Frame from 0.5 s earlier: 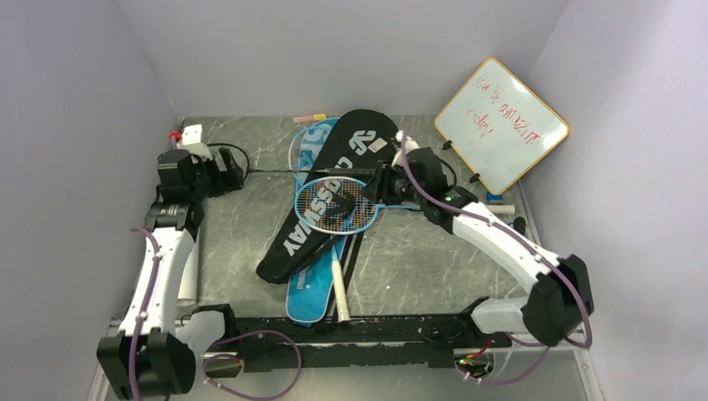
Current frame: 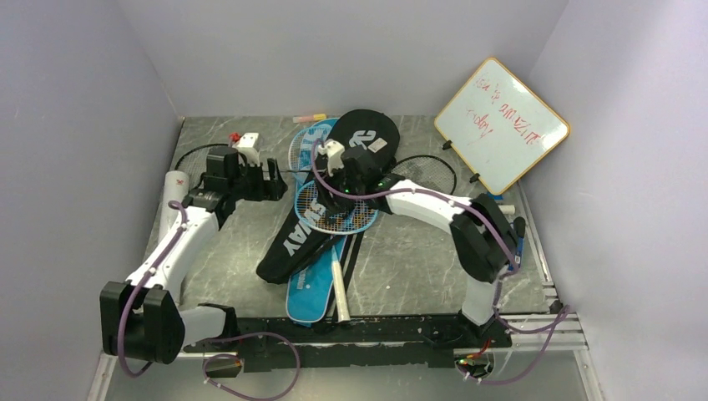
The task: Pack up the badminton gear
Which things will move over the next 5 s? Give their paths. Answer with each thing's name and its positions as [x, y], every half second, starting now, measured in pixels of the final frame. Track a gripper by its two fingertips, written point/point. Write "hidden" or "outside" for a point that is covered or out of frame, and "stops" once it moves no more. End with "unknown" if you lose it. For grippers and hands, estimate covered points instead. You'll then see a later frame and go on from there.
black Crossway racket bag: [332, 191] [330, 189] [327, 188] [325, 186] [322, 185] [320, 183] [318, 182] [315, 181] [313, 179] stops
black racket with dark grip: [279, 171] [296, 172] [313, 174] [330, 176] [346, 177] [363, 179] [380, 181] [397, 182] [414, 184] [431, 186] [436, 185]
blue racket with white grip: [398, 207] [399, 209] [400, 211] [400, 212] [401, 214] [402, 216] [403, 218] [403, 220] stops
black racket with patterned grip: [371, 204] [370, 206] [369, 208] [369, 211] [368, 213] [368, 215] [367, 217] [366, 220] stops
robot's left gripper: [262, 185]/[287, 187] [268, 202]/[290, 204] [273, 218]/[293, 218] [284, 225]/[302, 225] [293, 226]/[299, 226] [287, 209]/[287, 209] [254, 188]/[255, 188] [237, 180]/[237, 179] [257, 174]/[257, 174] stops
robot's right gripper: [318, 201]/[332, 189] [296, 176]/[307, 161] [296, 178]/[302, 170] [296, 178]/[300, 172] [308, 171]/[308, 170] [338, 141]/[338, 141] [357, 158]/[358, 158] [399, 151]/[400, 151] [375, 173]/[393, 171] [372, 155]/[397, 152] [401, 164]/[426, 163]

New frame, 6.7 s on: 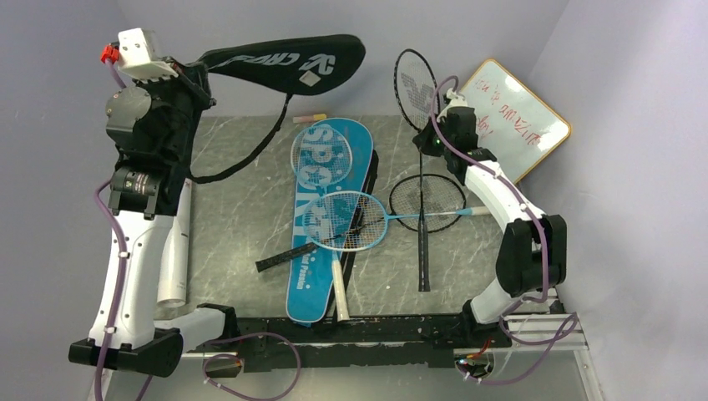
black Crossway racket bag: [271, 75] [331, 89] [349, 164] [344, 203] [344, 204] [344, 204] [344, 202] [345, 195] [336, 189] [329, 186] [332, 182]
black racket with dark grip: [419, 164] [431, 164] [429, 172] [424, 195] [424, 219] [426, 230] [426, 230] [426, 235] [419, 243] [407, 256] [397, 272]
robot's left gripper: [204, 63]/[204, 63] [275, 86]/[275, 86] [306, 187]/[306, 184] [293, 179]/[314, 179] [338, 211]/[349, 224] [348, 226]/[354, 236] [348, 227]/[352, 234] [349, 217]/[349, 217] [323, 200]/[323, 200] [311, 188]/[311, 188] [317, 176]/[317, 176]
robot's right gripper: [417, 140]/[418, 140] [432, 142]/[433, 143] [437, 149]/[438, 150] [419, 176]/[421, 177] [429, 193]/[430, 193] [430, 205]/[431, 206] [428, 205]/[429, 205] [429, 209]/[431, 210] [429, 216]/[430, 216] [402, 222]/[403, 222] [388, 265]/[389, 264]

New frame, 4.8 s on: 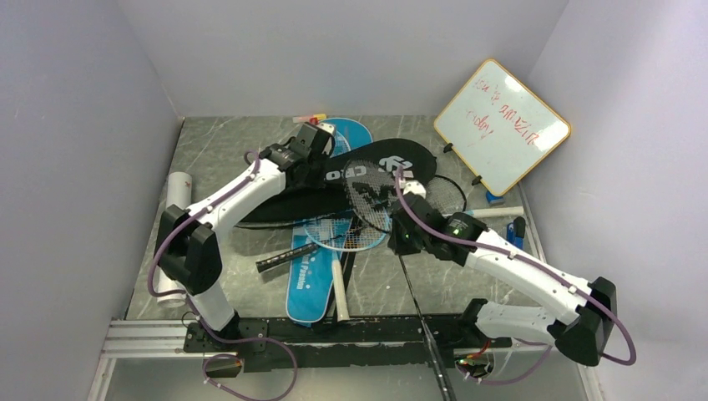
black Crossway racket bag: [332, 183] [333, 180] [333, 177] [345, 155] [346, 151] [346, 148] [344, 147] [335, 145] [324, 138] [321, 153] [334, 173]
black racket with dark grip: [403, 266] [391, 279] [383, 278] [384, 259] [383, 248] [382, 247] [380, 245] [373, 233] [369, 216] [373, 210] [378, 212]
robot's left gripper: [316, 181]/[316, 181] [319, 173]/[319, 173] [321, 177]/[321, 177] [312, 177]/[324, 182] [309, 151]/[328, 173] [316, 140]/[325, 163] [322, 147]/[325, 155] [327, 145]/[327, 145] [322, 150]/[322, 150] [327, 163]/[327, 163] [341, 176]/[341, 176]
robot's right gripper: [393, 244]/[394, 244] [380, 272]/[382, 272] [370, 245]/[372, 244] [377, 221]/[379, 221] [379, 213]/[380, 213] [376, 213]/[378, 213] [376, 212]/[377, 212] [370, 203]/[371, 203] [367, 190]/[368, 190] [367, 175]/[369, 175] [371, 185]/[373, 185]

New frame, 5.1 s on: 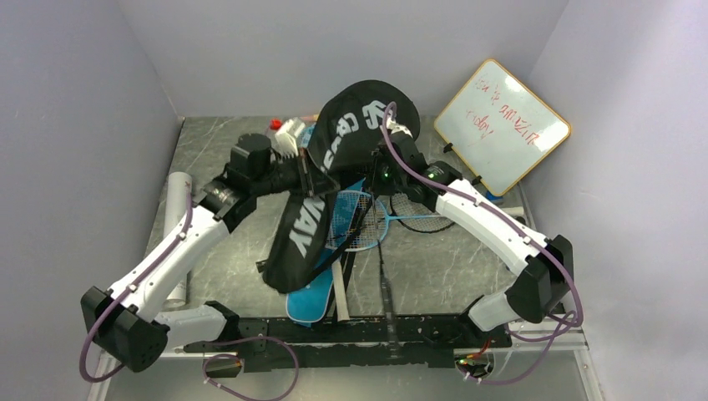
black Crossway racket bag: [337, 179] [336, 221] [345, 200] [352, 184] [344, 198] [336, 211] [332, 219] stops
black racket with dark grip: [379, 213] [356, 241] [367, 211] [378, 194] [372, 208] [365, 221] [361, 229] [359, 227] [358, 227] [349, 224] [336, 219]
robot's left gripper: [341, 188]/[341, 188] [351, 224]/[351, 224] [349, 213]/[349, 213] [348, 211]/[348, 211] [331, 232]/[332, 232] stops
robot's right gripper: [368, 185]/[370, 185] [354, 214]/[355, 215] [371, 188]/[372, 188] [375, 172]/[376, 173] [372, 200]/[387, 209] [361, 236]/[377, 239] [352, 281]/[363, 282] [345, 278]/[353, 279] [339, 265]/[349, 267] [342, 276]/[347, 277] [338, 260]/[342, 260]

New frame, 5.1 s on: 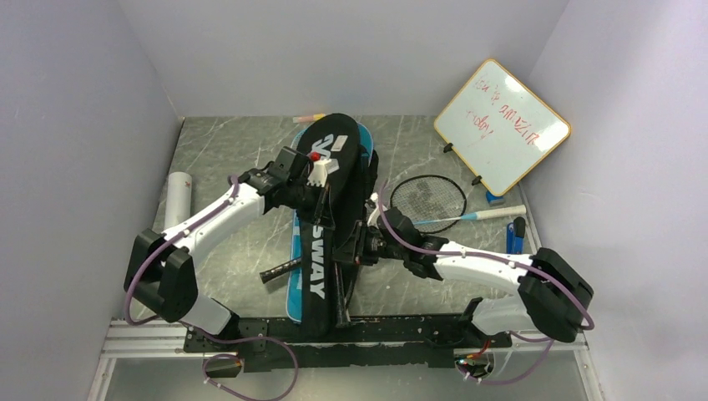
black Crossway racket bag: [330, 218] [351, 206] [339, 209] [329, 210] [326, 210] [322, 212] [315, 215] [312, 217] [310, 218] [316, 217] [323, 215]
black racket with dark grip: [333, 218] [356, 206] [340, 209] hidden hidden hidden hidden hidden hidden hidden hidden
robot's left gripper: [335, 228]/[335, 228] [348, 230]/[348, 230] [333, 228]/[350, 235] [315, 234]/[341, 246] [315, 205]/[345, 209] [328, 190]/[356, 192] [328, 191]/[352, 192] [321, 194]/[339, 195] [325, 200]/[334, 201] [321, 190]/[321, 190] [309, 185]/[309, 185]
robot's right gripper: [334, 256]/[338, 257] [330, 256]/[334, 257] [341, 241]/[345, 242] [336, 243]/[339, 244] [333, 246]/[337, 246] [332, 246]/[336, 246] [332, 245]/[335, 245] [331, 244]/[331, 244] [328, 245]/[328, 245] [324, 246]/[328, 246] [334, 209]/[343, 207]

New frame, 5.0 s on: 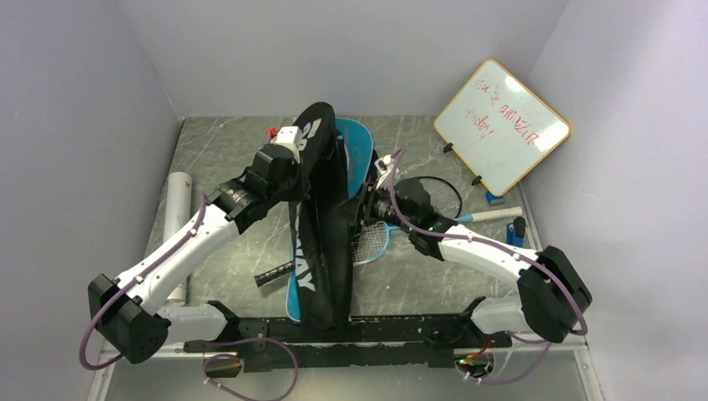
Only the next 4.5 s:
black Crossway racket bag: [323, 215] [311, 227] [317, 225] [322, 212] [318, 207] [300, 216] [287, 213] [278, 204] [271, 197] [267, 193]
blue racket with white grip: [405, 227] [405, 227] [405, 227] [405, 227] [405, 227] [405, 227] [403, 226] [401, 226] [398, 221] [394, 214]
robot's left gripper: [309, 185]/[309, 185] [310, 192]/[310, 192] [311, 193]/[312, 193] [302, 180]/[302, 180] [299, 180]/[299, 180] [292, 181]/[292, 181] [278, 184]/[278, 184] [266, 171]/[266, 171] [255, 159]/[255, 159] [248, 155]/[248, 155]
robot's right gripper: [333, 210]/[343, 208] [341, 202]/[358, 201] [344, 217]/[344, 217] [341, 174]/[341, 174] [346, 184]/[347, 184] [334, 199]/[343, 199] [365, 220]/[386, 222] [374, 240]/[395, 248] [370, 227]/[376, 231] [357, 184]/[364, 188]

